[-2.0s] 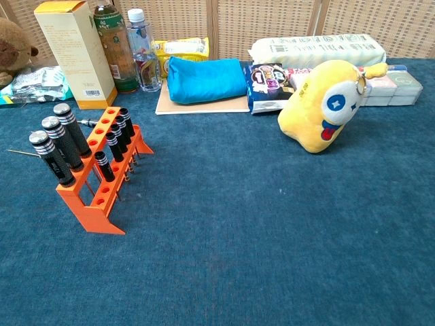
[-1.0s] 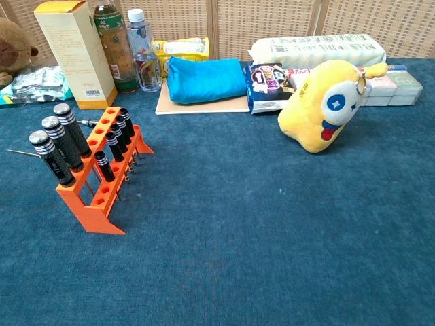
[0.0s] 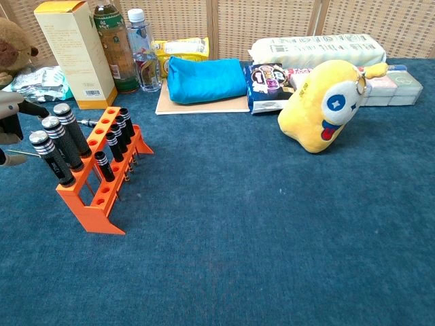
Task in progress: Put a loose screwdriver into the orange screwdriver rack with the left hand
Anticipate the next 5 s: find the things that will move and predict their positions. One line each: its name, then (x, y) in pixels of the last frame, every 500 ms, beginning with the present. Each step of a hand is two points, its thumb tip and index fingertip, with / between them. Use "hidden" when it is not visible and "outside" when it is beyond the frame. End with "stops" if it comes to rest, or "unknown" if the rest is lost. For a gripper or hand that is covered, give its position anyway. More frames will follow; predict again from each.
black-handled screwdriver: (49, 157) (49, 157) (49, 157) hidden hidden hidden hidden hidden (14, 104) (2, 99) (9, 75)
left robot hand: (25, 159)/(19, 139) (40, 164)/(34, 146) (50, 167)/(45, 150) (55, 169)/(52, 153) (58, 171)/(56, 156) (59, 171)/(57, 158) (55, 166)/(54, 153) (37, 146)/(40, 132) (1, 96)/(8, 88) outside outside

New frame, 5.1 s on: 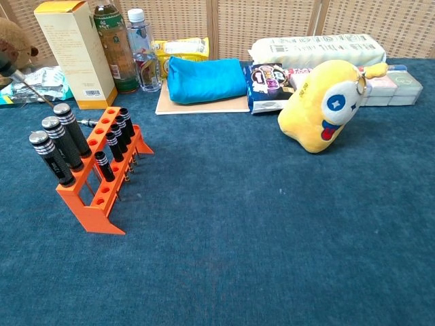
black-handled screwdriver: (10, 71) (30, 66) (37, 77) (45, 77) (51, 81) (53, 84) (56, 88) (61, 96) (70, 104) (80, 111) (83, 117)
left robot hand: outside (0, 37)/(3, 7) (0, 42)/(7, 19) (8, 45)/(22, 28) (15, 50)/(31, 35) (18, 54)/(35, 39) (22, 58)/(38, 43) (29, 65)/(45, 51) (42, 75)/(59, 63) (56, 83)/(73, 72) (61, 90)/(78, 80)

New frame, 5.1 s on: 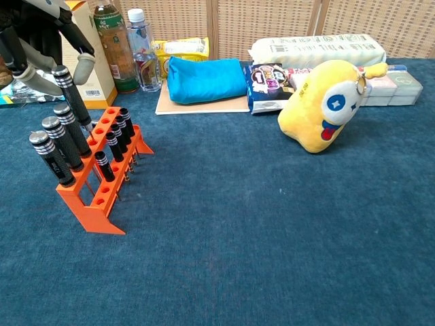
black-handled screwdriver: (84, 118) (82, 125) (83, 129) (85, 131) (90, 133) stops
left robot hand: (62, 92)/(78, 81) (58, 100)/(75, 90) (58, 105)/(76, 96) (56, 102)/(80, 96) (56, 90)/(93, 82) (61, 83)/(108, 68) (53, 92)/(105, 76) (36, 91)/(85, 77) (34, 93)/(81, 80) (29, 98)/(77, 85) (21, 101)/(71, 88)

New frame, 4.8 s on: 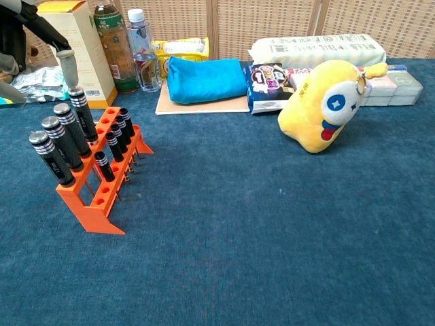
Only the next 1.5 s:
left robot hand: (24, 101)/(73, 87) (17, 102)/(68, 90) (16, 93)/(67, 80) (24, 70)/(73, 31)

